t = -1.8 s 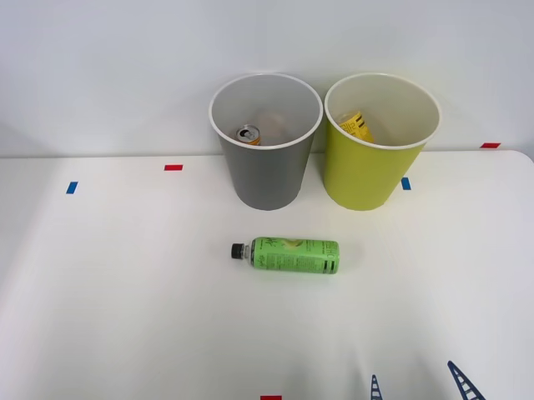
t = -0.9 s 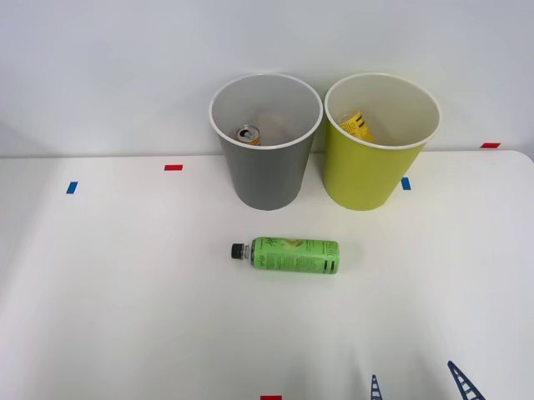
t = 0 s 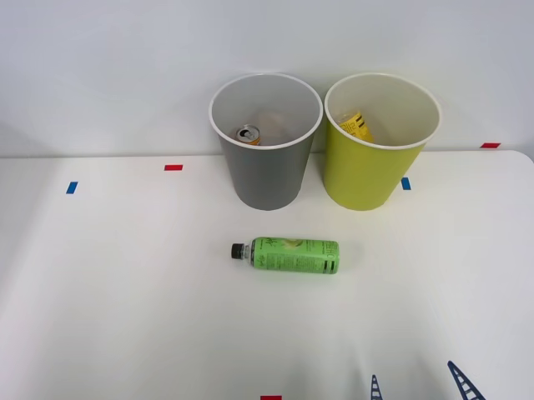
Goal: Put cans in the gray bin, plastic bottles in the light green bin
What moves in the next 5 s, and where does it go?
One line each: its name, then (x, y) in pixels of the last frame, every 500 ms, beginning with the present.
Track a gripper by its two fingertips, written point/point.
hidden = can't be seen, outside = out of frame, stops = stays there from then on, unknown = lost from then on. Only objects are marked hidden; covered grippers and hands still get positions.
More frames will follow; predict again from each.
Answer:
robot's right gripper: (378, 379)/(448, 367) (378, 379)/(448, 367) (378, 379)/(448, 367) (378, 382)/(447, 369) (373, 354)/(432, 324) (340, 317)/(381, 270) (330, 304)/(360, 252) (305, 296)/(325, 238) (293, 283)/(303, 229) (292, 289)/(296, 234) (298, 291)/(299, 235)

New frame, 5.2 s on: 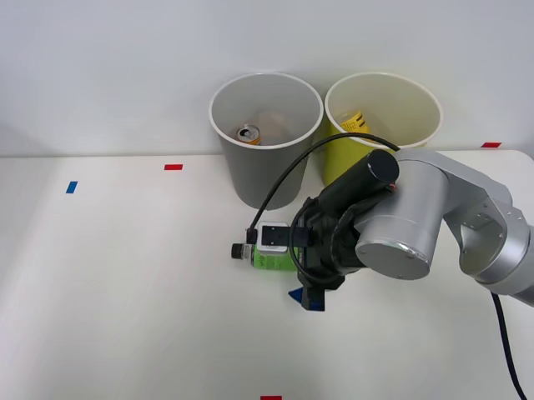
green-labeled plastic bottle: (289, 255) (289, 255) (289, 255) (289, 255) (289, 255) (289, 255) (291, 250) (291, 234) (288, 198) (291, 136) (325, 70)
robot's right gripper: (292, 291)/(293, 235) (278, 290)/(281, 238) (274, 285)/(276, 235) (270, 284)/(271, 235) (266, 279)/(268, 231) (266, 275)/(269, 228) (267, 258)/(268, 245) (264, 239)/(265, 232) (255, 196)/(259, 190) (260, 115)/(266, 110) (298, 30)/(306, 27)

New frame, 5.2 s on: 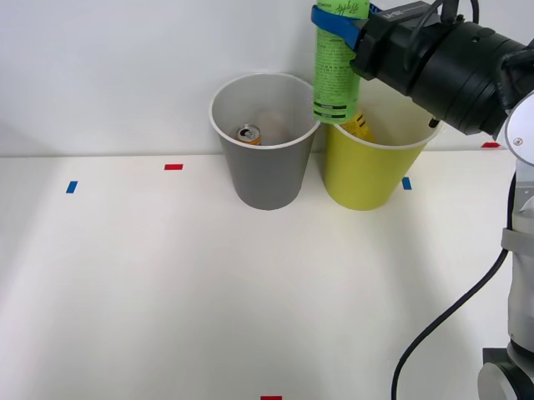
green-labeled plastic bottle: (339, 44) (383, 33) (388, 35) (391, 38) (387, 38) (375, 55) (390, 84) (402, 115) (382, 130) (376, 132) (376, 132)
robot's right gripper: (322, 6)/(330, 4) outside (385, 0)/outside (382, 3)/(391, 1) (380, 8)/(388, 7) (366, 12)/(395, 8) (362, 13)/outside (417, 62)/(494, 36) (468, 117)/outside (497, 163)/outside (482, 200)/outside

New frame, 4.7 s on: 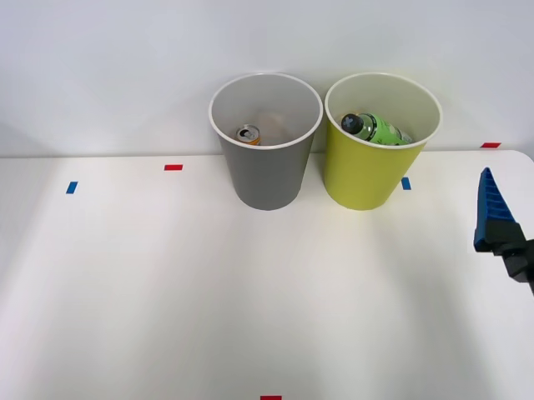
robot's right gripper: (493, 173)/outside (471, 207)/outside (444, 228)/(523, 229) (417, 272)/(489, 269) (391, 306)/(459, 294) (367, 329)/(428, 310) (372, 356)/(435, 343) (379, 359)/(442, 347) stops

